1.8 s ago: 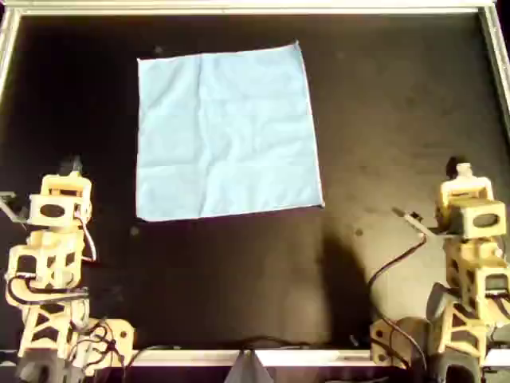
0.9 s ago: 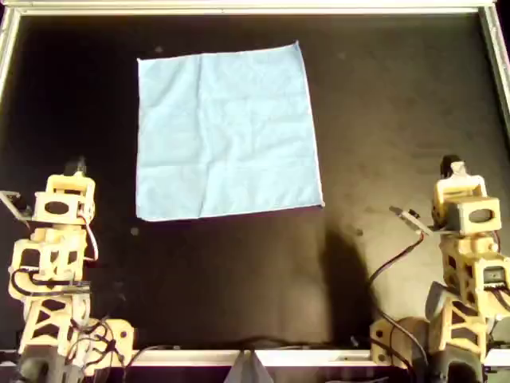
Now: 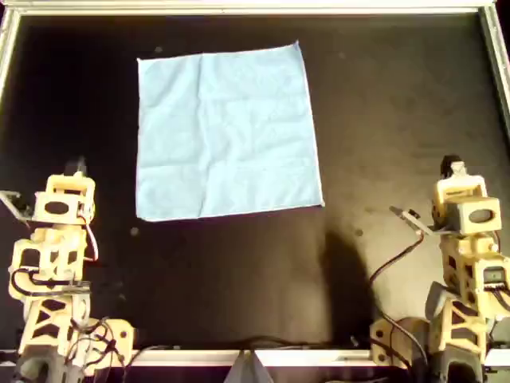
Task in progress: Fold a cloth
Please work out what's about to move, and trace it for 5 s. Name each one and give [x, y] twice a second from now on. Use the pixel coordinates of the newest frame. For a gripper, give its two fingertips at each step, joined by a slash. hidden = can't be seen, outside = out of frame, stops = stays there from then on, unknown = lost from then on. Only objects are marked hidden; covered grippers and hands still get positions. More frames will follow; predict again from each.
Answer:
left gripper: [76, 160]/[82, 159] [84, 168]/[90, 166] [93, 180]/[99, 178] [104, 206]/[112, 205] [124, 225]/[130, 227] [130, 230]/[136, 237] [132, 232]/[139, 243] [134, 228]/[140, 239] [135, 224]/[142, 235] [137, 218]/[143, 230] [141, 205]/[145, 220]
right gripper: [447, 157]/[453, 156] [415, 165]/[422, 163] [381, 177]/[388, 174] [346, 201]/[352, 196] [337, 214]/[341, 205] [331, 221]/[333, 210] [326, 225]/[326, 213] [324, 221]/[324, 208] [322, 217]/[321, 203] [320, 212]/[319, 198] [317, 204]/[316, 188]

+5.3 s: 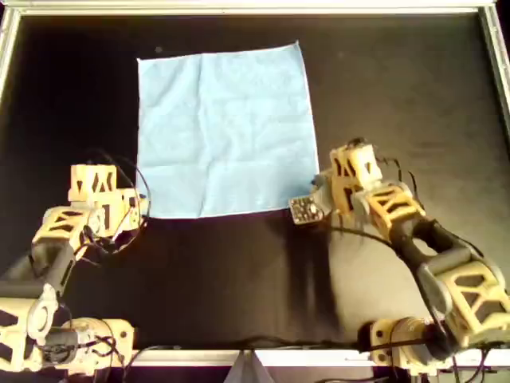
light blue cloth: [226, 134] [226, 134] [226, 133] [229, 136] [245, 149] [242, 146] [242, 136] [242, 126] [242, 117] [242, 113] [242, 111]
left gripper: [143, 197]/[147, 215] [144, 199]/[147, 211] [145, 203]/[148, 207] [151, 207]/[155, 211] [164, 213]/[168, 216] [146, 203]/[150, 207] [150, 169]/[154, 172] [155, 135]/[159, 138] [159, 106]/[163, 109] [160, 95]/[164, 98] [161, 86]/[165, 90]
right gripper: [315, 199]/[314, 183] [314, 195]/[313, 184] [314, 193]/[314, 188] [319, 194]/[319, 189] [336, 208]/[337, 203] [339, 213]/[340, 208] [336, 175]/[338, 170] [334, 136]/[336, 131] [332, 103]/[333, 98] [329, 93]/[331, 88] [328, 84]/[330, 78]

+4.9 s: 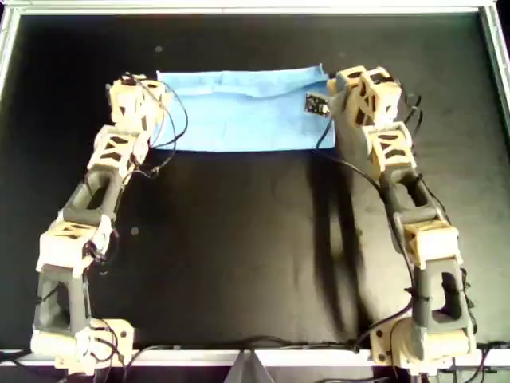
left gripper: [162, 87]/[166, 90] [158, 83]/[164, 88] [154, 80]/[162, 86] [121, 75]/[134, 79] [85, 124]/[98, 122] [90, 182]/[102, 179] [108, 196]/[120, 192] [110, 199]/[121, 195] [111, 201]/[122, 198] [116, 214]/[126, 212] [135, 187]/[148, 187]
right gripper: [328, 85]/[329, 80] [331, 81]/[335, 71] [334, 77]/[341, 62] [373, 70]/[384, 50] [407, 117]/[417, 101] [402, 176]/[412, 161] [402, 207]/[413, 194] [401, 208]/[411, 195] [399, 209]/[410, 195] [380, 221]/[386, 207] [350, 195]/[351, 180]

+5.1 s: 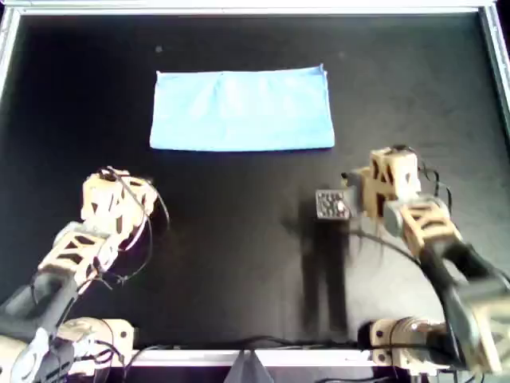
light blue cloth: [242, 111] [242, 111] [242, 111] [242, 111] [242, 111] [242, 111] [241, 118] [241, 132] [244, 153] [246, 169] [248, 185]
left gripper: [139, 182]/[152, 182] [146, 165]/[159, 168] [153, 148]/[166, 155] [159, 132]/[173, 141] [161, 135]/[168, 140] [161, 135]/[166, 139] [160, 142]/[165, 145] [158, 156]/[163, 160] [157, 174]/[162, 177] [157, 187]/[161, 190] [156, 200]/[161, 203]
right gripper: [344, 190]/[344, 175] [338, 174]/[338, 158] [332, 157]/[331, 142] [326, 141]/[325, 125] [324, 138]/[323, 129] [324, 137]/[324, 131] [327, 143]/[327, 138] [332, 157]/[333, 152] [337, 177]/[338, 172] [341, 190]/[342, 185] [344, 204]/[345, 198]

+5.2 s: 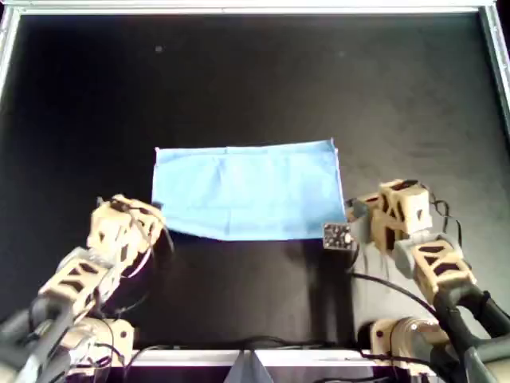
light blue cloth: [249, 191] [249, 192] [249, 193] [249, 193] [249, 193] [248, 193] [246, 191] [233, 188] [212, 187] [200, 190] [199, 189]
left gripper: [155, 205]/[160, 208] [143, 213]/[154, 211] [90, 182]/[99, 179] [86, 180]/[96, 177] stops
right gripper: [345, 209]/[347, 203] [348, 231]/[351, 218] [348, 234]/[351, 219] [346, 240]/[349, 225] [342, 240]/[342, 226] [335, 231]/[334, 220] [332, 206]/[332, 199] [301, 178]/[303, 173] [226, 175]/[228, 170] [180, 182]/[183, 176] [194, 171]/[199, 161]

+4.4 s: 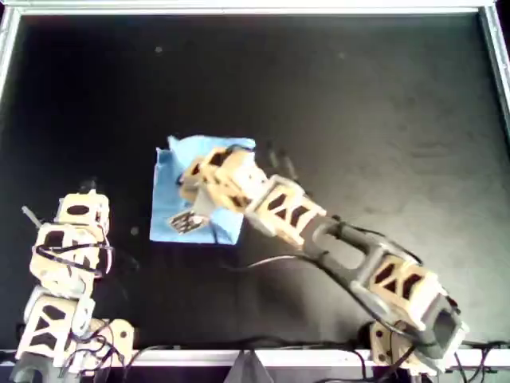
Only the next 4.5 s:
left gripper: [86, 180]/[96, 177] [86, 180]/[96, 177] [86, 180]/[96, 177] [86, 180]/[96, 177] [86, 180]/[96, 177] [88, 190]/[96, 187] [91, 214]/[98, 213] [93, 239]/[99, 238] stops
right gripper: [178, 184]/[180, 180] [191, 173]/[196, 164] [204, 162]/[211, 148] [298, 148]/[303, 136] [396, 167]/[402, 159] [408, 192]/[414, 187] [406, 216]/[411, 212] [405, 241]/[409, 237] stops

